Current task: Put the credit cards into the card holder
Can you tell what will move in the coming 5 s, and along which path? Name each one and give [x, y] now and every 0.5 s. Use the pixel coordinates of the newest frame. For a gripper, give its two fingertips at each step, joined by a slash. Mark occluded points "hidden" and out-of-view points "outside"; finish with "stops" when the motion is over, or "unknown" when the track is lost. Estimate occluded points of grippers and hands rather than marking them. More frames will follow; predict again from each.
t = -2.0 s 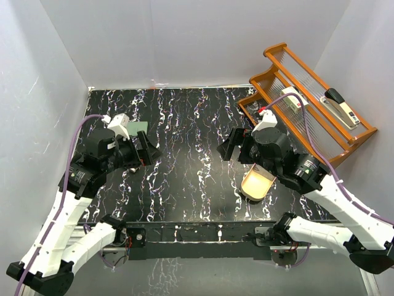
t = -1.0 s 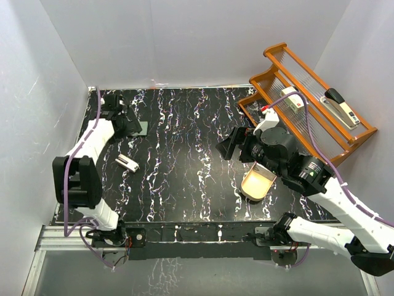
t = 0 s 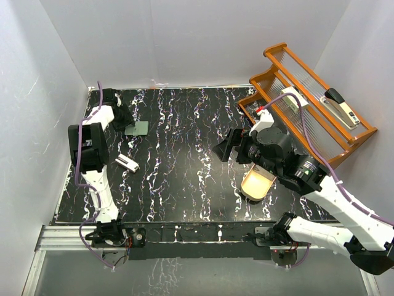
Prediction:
green card holder: [136, 128] [149, 139] [169, 163] [174, 168] [176, 170] [179, 173] [179, 173] [179, 173] [179, 173] [179, 173] [187, 179]
robot's left gripper: [126, 130]/[134, 126] [138, 138]/[143, 136] [157, 163]/[163, 161] [159, 153]/[172, 150] [164, 167]/[175, 165] [169, 181]/[177, 177] [145, 155]/[161, 150] [125, 163]/[143, 156] [121, 168]/[139, 159] [127, 172]/[144, 164] [147, 181]/[160, 174]
robot's right gripper: [213, 147]/[235, 147] [214, 150]/[236, 151] [217, 155]/[239, 157] [218, 157]/[240, 159] [218, 160]/[239, 163] [212, 168]/[226, 170] [196, 172]/[207, 175] [177, 169]/[188, 171] [176, 171]/[186, 172] [183, 173]/[187, 173] [197, 181]/[200, 181]

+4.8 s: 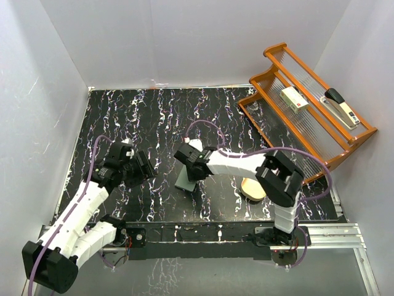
green card holder: [187, 178] [188, 181] [190, 182] [192, 183] [195, 182] [198, 182] [201, 182] [202, 183] [200, 185] [198, 187] [196, 189]
robot's left gripper: [143, 181]/[157, 174] [160, 186]/[171, 179] [164, 184]/[176, 177] [165, 184]/[175, 178] [173, 184]/[182, 178] [175, 187]/[184, 182] [182, 186]/[186, 183] [186, 182]/[187, 181] [183, 184]/[184, 184] [181, 189]/[182, 189] [181, 188]/[182, 187]
robot's right gripper: [193, 179]/[196, 179] [196, 177]/[199, 177] [189, 171]/[191, 170] [207, 176]/[210, 176] [216, 179]/[219, 179] [223, 182]/[225, 182] [223, 182]/[226, 182] [222, 182]/[225, 182] [210, 175]/[220, 175] [194, 180]/[203, 180] [202, 191]/[205, 191]

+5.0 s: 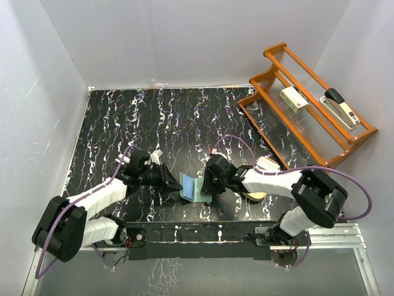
robot's right gripper: [202, 191]/[205, 191] [201, 191]/[204, 191] [201, 191]/[204, 191] [193, 184]/[206, 186] [185, 185]/[200, 187] [181, 187]/[197, 189] [182, 187]/[196, 189] [185, 186]/[200, 188] [198, 184]/[214, 186] [202, 181]/[213, 180] [200, 170]/[212, 167]

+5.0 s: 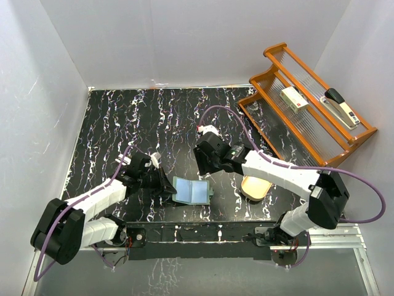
silver credit card: hidden hidden hidden hidden hidden hidden hidden [260, 166] [230, 156] [205, 176] [193, 193]
beige oval tray: [260, 179] [260, 179] [260, 179] [260, 179] [261, 177] [262, 174] stops
robot's left gripper: [175, 192]/[176, 191] [175, 192]/[176, 192] [175, 192]/[176, 191] [175, 193]/[176, 192] [176, 193]/[176, 193] [176, 193]/[177, 193] [176, 193]/[177, 193] [176, 193]/[176, 193] [177, 194]/[178, 194] [175, 196]/[176, 195] [170, 199]/[171, 199]
robot's right gripper: [201, 169]/[213, 165] [231, 157]/[242, 148] [258, 168]/[269, 157] [259, 168]/[272, 156] [264, 165]/[274, 157] [267, 162]/[272, 158] [266, 157]/[267, 157] [254, 157]/[255, 157] [230, 150]/[231, 149] [203, 172]/[204, 172] [194, 186]/[195, 186]

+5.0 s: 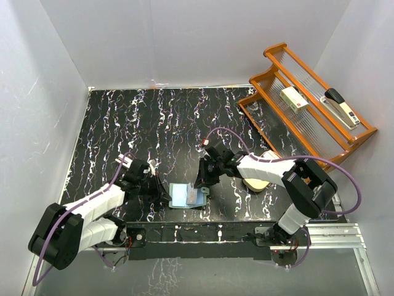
robot's right gripper: [194, 186]/[195, 187] [196, 188]/[197, 188] [197, 190]/[197, 190] [194, 190]/[195, 190] [195, 190]/[196, 190] [194, 189]/[195, 189] [194, 187]/[195, 187] [194, 187]/[195, 188] [193, 185]/[202, 187] [191, 189]/[199, 190] [188, 193]/[195, 194]

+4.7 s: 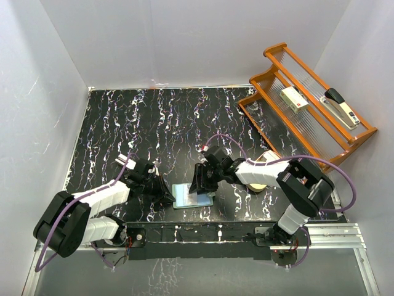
silver credit card: [190, 195] [186, 195] [183, 195] stops
robot's right gripper: [190, 192]/[197, 193] [185, 193]/[193, 194] [182, 194]/[189, 194] [186, 190]/[194, 189] [210, 167]/[220, 164] [253, 154]/[264, 149] [265, 161]/[275, 154] [265, 160]/[276, 153] [267, 161]/[277, 155] [269, 158]/[275, 155] [270, 156]/[272, 155]

